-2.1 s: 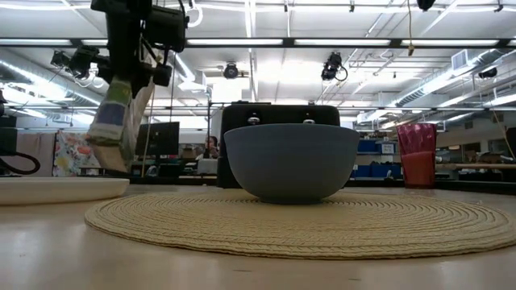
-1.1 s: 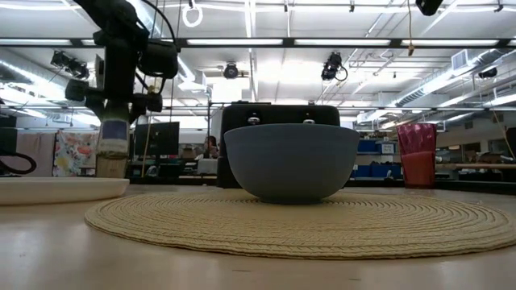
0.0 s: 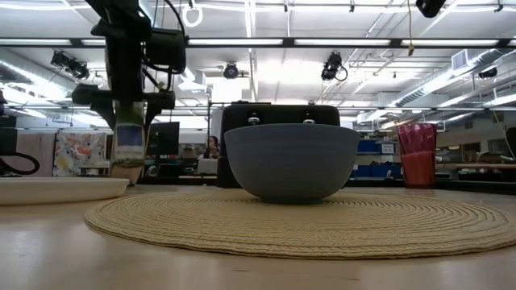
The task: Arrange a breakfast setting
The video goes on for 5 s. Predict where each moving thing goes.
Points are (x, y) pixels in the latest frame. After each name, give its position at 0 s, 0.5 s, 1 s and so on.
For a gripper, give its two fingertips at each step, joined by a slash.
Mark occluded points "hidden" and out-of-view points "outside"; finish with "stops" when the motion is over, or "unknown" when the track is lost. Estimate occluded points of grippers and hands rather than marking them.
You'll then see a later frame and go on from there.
robot's left gripper: (117, 131)/(146, 132) (120, 124)/(144, 129) (118, 127)/(143, 131) (114, 127)/(134, 131) (120, 113)/(147, 116) (125, 135)/(153, 136) (108, 130)/(138, 136) (107, 129)/(136, 135) (110, 129)/(133, 131) (108, 129)/(141, 131) (124, 109)/(159, 107)

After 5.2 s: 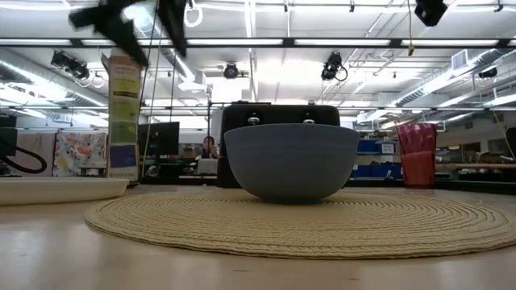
white plate: (50, 190) (50, 190) (50, 190) (50, 190) (54, 173) (60, 145) (66, 116) (78, 132) (93, 177) (104, 213) (103, 215)
robot's left gripper: (152, 66)/(186, 54) outside (33, 100)/outside outside outside outside outside outside outside outside outside
robot's right gripper: outside outside outside outside outside outside outside outside outside outside (326, 13)/(341, 36)

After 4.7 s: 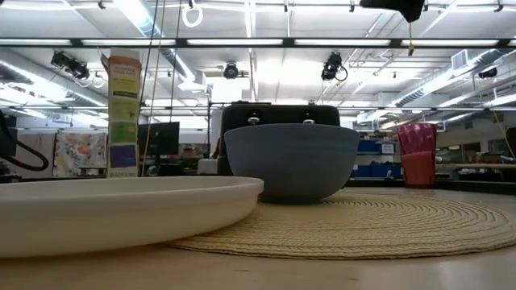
robot's right gripper: outside/(358, 6) (305, 50)/(326, 63) (301, 113)/(313, 116) (299, 124)/(309, 125) (305, 118)/(308, 119) (319, 60)/(322, 61) outside outside outside outside outside

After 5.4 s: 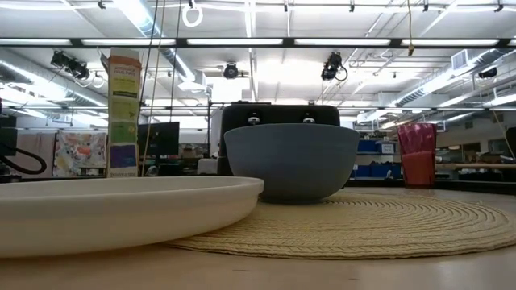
slice of toast: hidden hidden (119, 64) (121, 84) (123, 116) (125, 149) (132, 175) (135, 184) stops
robot's left gripper: outside outside (100, 33)/(89, 32) (126, 114)/(113, 119) (123, 144)/(110, 150) (100, 156)/(70, 169) (98, 144)/(38, 163) (213, 69)/(201, 62) (184, 149)/(173, 156) (174, 168)/(163, 174) (121, 178)/(94, 184)

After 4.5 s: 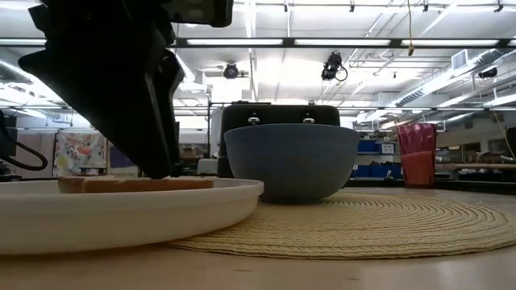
white plate: (103, 213) (101, 215) (100, 216) (100, 216) (100, 216) (99, 215) (93, 213) (92, 213) (92, 213) (89, 213) (88, 212)
slice of toast: (135, 187) (132, 186) (131, 184) (131, 184) (131, 184) (133, 187) (125, 184) (123, 183) (122, 185) (119, 186) (118, 183)
robot's left gripper: (174, 168)/(163, 174) (121, 178)/(94, 184) (193, 134)/(193, 131) (159, 165)/(148, 168) (162, 165)/(153, 168) (155, 167)/(148, 173) (142, 153)/(138, 155) (137, 172)/(145, 173) (130, 180)/(139, 180) (119, 181)/(131, 179) (122, 168)/(133, 163)

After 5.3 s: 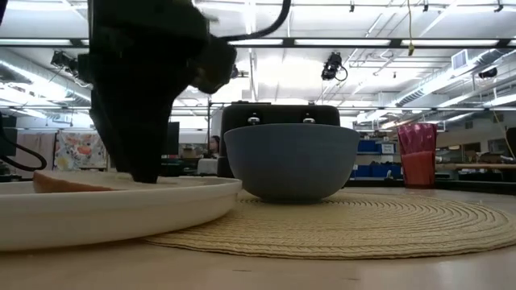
slice of toast: (118, 183) (114, 179) (111, 174) (95, 179) (77, 189) stops
robot's left gripper: (130, 187)/(143, 187) (125, 194)/(138, 198) (110, 157)/(114, 155) (88, 190)/(87, 194) (95, 185)/(96, 185) (88, 183)/(88, 181) (150, 87)/(160, 57) outside outside outside outside

